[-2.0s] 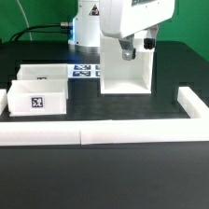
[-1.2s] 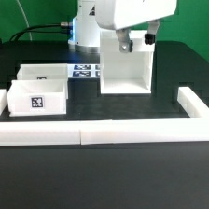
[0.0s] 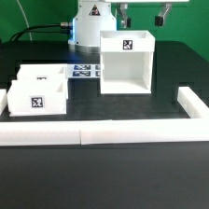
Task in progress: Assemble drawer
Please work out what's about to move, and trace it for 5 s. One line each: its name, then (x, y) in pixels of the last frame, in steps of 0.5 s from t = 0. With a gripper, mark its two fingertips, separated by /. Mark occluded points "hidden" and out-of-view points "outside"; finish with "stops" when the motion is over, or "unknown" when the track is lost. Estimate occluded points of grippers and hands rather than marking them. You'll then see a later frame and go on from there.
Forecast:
white drawer housing: (127, 61) (127, 61) (127, 61) (127, 61) (129, 62) (129, 63) (129, 63) (132, 70) (135, 77) (139, 85) (138, 85)
gripper: (130, 28)/(157, 27) (128, 32)/(157, 31) (131, 37)/(160, 35) (138, 44)/(165, 42) (151, 43)/(152, 43) (151, 43)/(152, 43) (150, 43)/(152, 43) (154, 50)/(156, 50) (161, 58)/(163, 58) (165, 63)/(167, 62) (167, 62)/(169, 62)

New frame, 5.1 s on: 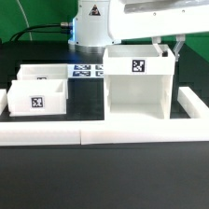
white drawer housing: (138, 85) (142, 82) (147, 82) (158, 79) (167, 78) (168, 80) (170, 86) (170, 88) stops
gripper: (168, 62)/(170, 62) (176, 61)/(178, 61) (177, 61)/(179, 61) (176, 60)/(178, 61) (180, 61)/(180, 62) (181, 64)/(182, 65) (186, 71)/(187, 71) (187, 72)/(188, 73) (181, 70)/(196, 75) (180, 69)/(199, 75) (164, 39)/(189, 36)

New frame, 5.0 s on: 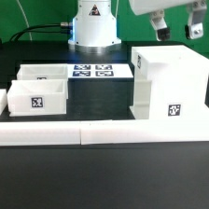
gripper: (164, 39)/(189, 36) (151, 42)/(186, 40) (137, 43)/(179, 40) (118, 46)/(157, 43) (73, 52)/(111, 50) (73, 52)/(111, 51) (57, 68)/(93, 66) (54, 79)/(89, 77) (49, 84)/(83, 82) (49, 95)/(81, 94) (49, 98)/(80, 97)

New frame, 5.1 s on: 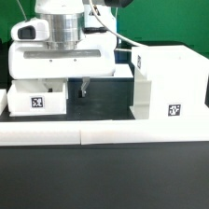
white drawer with knob: (37, 97) (38, 97) (41, 95) (53, 90) (62, 91) (75, 97) (82, 98) (93, 99) (102, 100) (110, 102) (113, 104)
gripper: (50, 98)/(79, 97) (63, 97)/(65, 97) (63, 97)/(65, 97) (79, 89)/(81, 89) (81, 90)/(83, 90) (87, 92)/(88, 91) (84, 92)/(85, 91) (85, 94)/(85, 93) (83, 94)/(83, 93) (98, 97)/(97, 96) (97, 97)/(96, 96)

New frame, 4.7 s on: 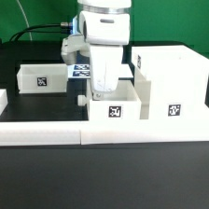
white drawer with knob: (113, 103) (113, 104) (113, 104) (115, 105) (117, 106) (119, 106) (122, 106) (123, 106) (122, 107) (121, 107) (120, 106)
gripper: (97, 97)/(97, 96) (97, 98)/(97, 97) (97, 99)/(97, 98) (100, 101)/(100, 100) (106, 101)/(106, 100) (107, 101)/(107, 100) (109, 101)/(109, 100) (109, 102)/(109, 101) (109, 102)/(108, 101) (107, 102)/(107, 101) (105, 102)/(105, 101)

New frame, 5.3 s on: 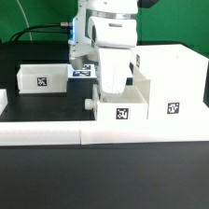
white drawer with knob: (120, 106) (117, 107) (114, 107) (115, 107) (118, 107) (120, 107) (121, 107) (121, 107) (122, 107) (123, 107) (125, 107)
gripper: (103, 102)/(103, 101) (96, 103)/(96, 103) (97, 104)/(97, 103) (97, 103)/(97, 102) (101, 102)/(101, 101) (102, 102)/(102, 101) (105, 101)/(105, 100) (106, 102)/(106, 101) (105, 102)/(105, 101) (106, 102)/(105, 101) (109, 102)/(109, 101)

